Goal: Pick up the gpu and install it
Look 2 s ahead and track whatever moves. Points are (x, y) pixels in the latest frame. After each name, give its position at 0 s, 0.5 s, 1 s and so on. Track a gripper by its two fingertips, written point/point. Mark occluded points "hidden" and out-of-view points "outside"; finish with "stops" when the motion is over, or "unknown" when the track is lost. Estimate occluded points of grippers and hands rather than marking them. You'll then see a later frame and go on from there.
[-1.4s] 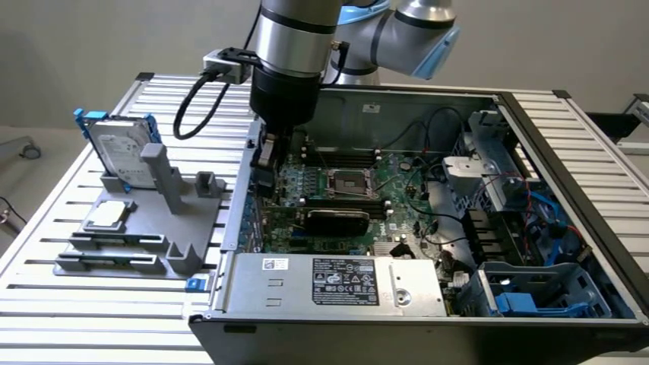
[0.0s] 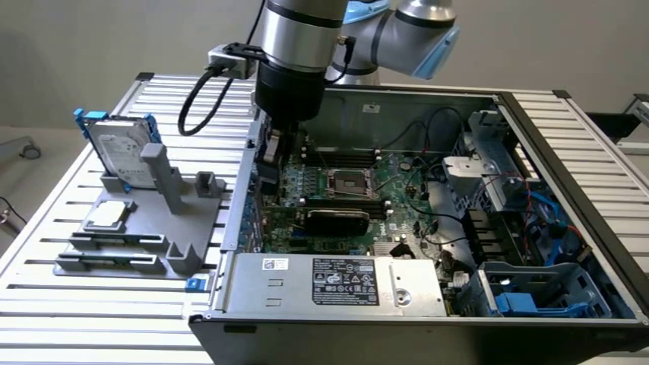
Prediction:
gripper: (270, 191)/(270, 191) (278, 190)/(278, 191) (289, 189)/(289, 189) (300, 186)/(300, 186) (310, 183)/(310, 183)

